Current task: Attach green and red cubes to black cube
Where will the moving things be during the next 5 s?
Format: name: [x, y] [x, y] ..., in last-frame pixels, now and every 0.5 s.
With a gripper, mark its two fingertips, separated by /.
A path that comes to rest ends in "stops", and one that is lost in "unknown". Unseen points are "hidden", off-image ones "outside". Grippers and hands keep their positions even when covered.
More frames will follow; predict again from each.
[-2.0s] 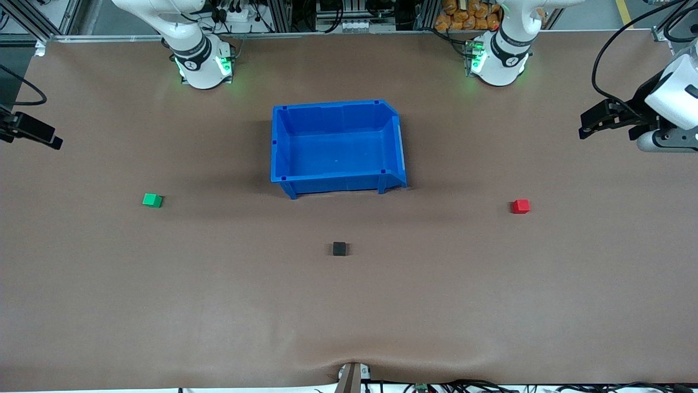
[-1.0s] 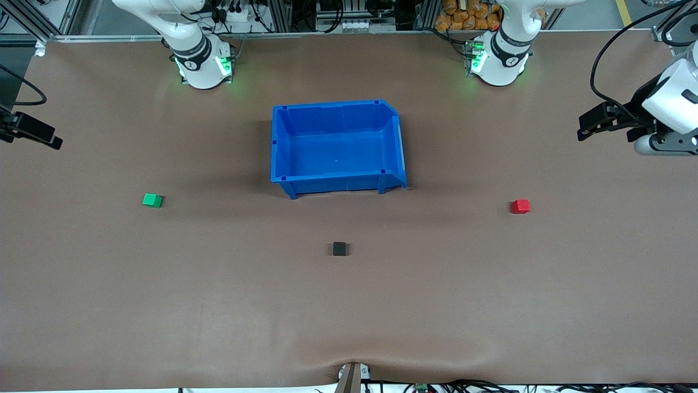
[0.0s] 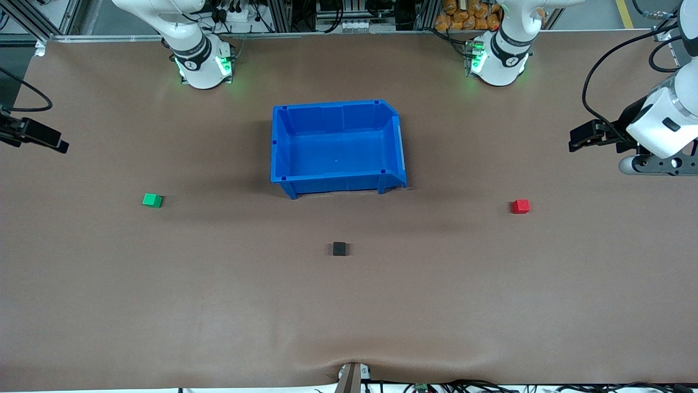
robot's left gripper: [573, 148]/[617, 149] [570, 153]/[613, 153] [559, 165]/[600, 165] [535, 195]/[571, 195] [515, 204]/[548, 204] [510, 212]/[541, 212] [509, 209]/[539, 210] [509, 210]/[535, 210] [515, 211]/[538, 211] [513, 211]/[532, 211] [516, 211]/[528, 212]
robot's right gripper: [24, 143]/[66, 149] [50, 165]/[90, 169] [105, 179]/[143, 178] [103, 193]/[136, 195] [116, 191]/[147, 193] [121, 189]/[150, 192] [129, 195]/[156, 199] [138, 198]/[164, 201] [141, 196]/[166, 200] [141, 196]/[166, 200] [150, 198]/[161, 199]

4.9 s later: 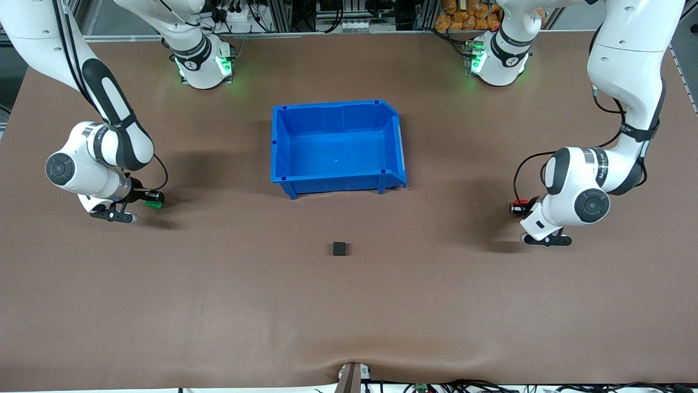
green cube: [154, 202] [149, 206] [144, 210] [126, 218] [111, 227] [113, 237] [163, 238] hidden [219, 238] [220, 240] [215, 243]
red cube: [520, 206] [519, 207] [518, 208] [495, 223] [474, 236] [451, 243] [418, 250] [387, 251] [376, 254] [364, 253] [358, 252]
robot's left gripper: [516, 211]/[528, 212] [517, 211]/[528, 210] [518, 212]/[529, 210] [494, 227]/[505, 223] [474, 243]/[482, 234] [453, 250]/[457, 238] [420, 256]/[422, 243] [390, 257]/[391, 245] [380, 261]/[380, 249] [367, 259]/[367, 247] [362, 258]/[362, 246]
robot's right gripper: [149, 198]/[161, 199] [149, 198]/[160, 199] [141, 207]/[152, 206] [121, 216]/[133, 213] [103, 227]/[115, 220] [109, 242]/[118, 231] [158, 245]/[164, 232] [208, 244]/[211, 231] [225, 247]/[227, 235] [229, 248]/[231, 235] [204, 251]/[208, 238]

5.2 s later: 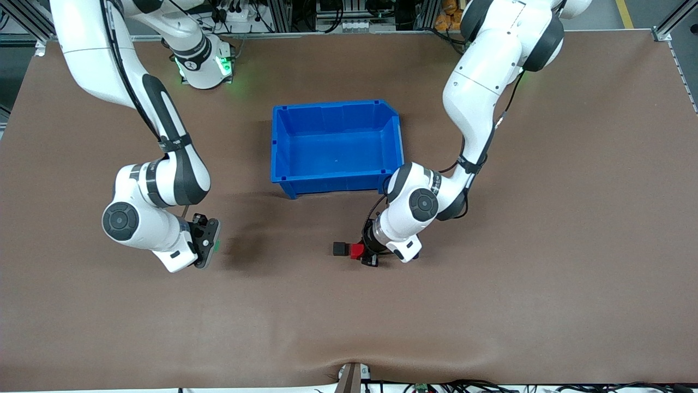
green cube: [212, 245] [226, 243] [241, 236] hidden hidden hidden hidden hidden hidden hidden hidden
robot's left gripper: [360, 256]/[360, 245] [359, 255]/[359, 244] [356, 254]/[356, 242] [354, 255]/[354, 240] [359, 263]/[361, 235] [397, 275]/[402, 244] [455, 276]/[470, 247] [513, 264]/[541, 242] [575, 243]/[614, 231] [612, 196]/[658, 190] [602, 160]/[645, 153]
robot's right gripper: [206, 250]/[210, 237] [221, 247]/[225, 235] [242, 246]/[245, 233] [264, 239]/[267, 227] [279, 240]/[282, 228] [292, 247]/[295, 235] [308, 251]/[311, 239] [317, 250]/[319, 238] [316, 253]/[319, 242] [321, 253]/[323, 241] [323, 252]/[325, 241]

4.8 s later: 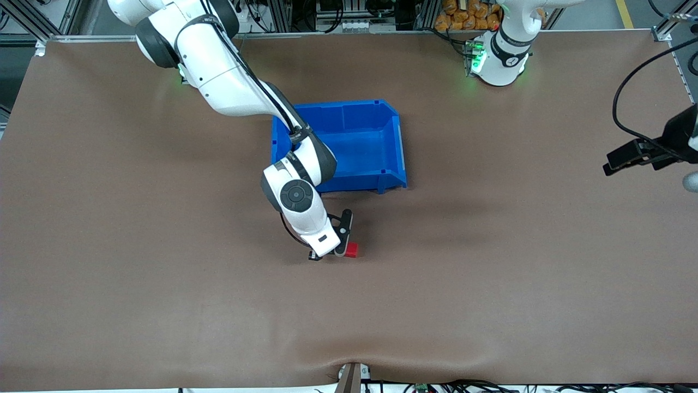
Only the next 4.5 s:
robot's left gripper: [610, 172]/[655, 165] [613, 154]/[656, 150] [613, 155]/[660, 158] [622, 145]/[671, 146] stops
robot's right gripper: [322, 252]/[325, 241] [322, 255]/[326, 238] [321, 260]/[327, 233] [310, 253]/[323, 227] [250, 256]/[274, 230] [164, 241]/[197, 218] [87, 198]/[126, 181] [55, 154]/[96, 149] [53, 128]/[93, 132] [43, 125]/[84, 130]

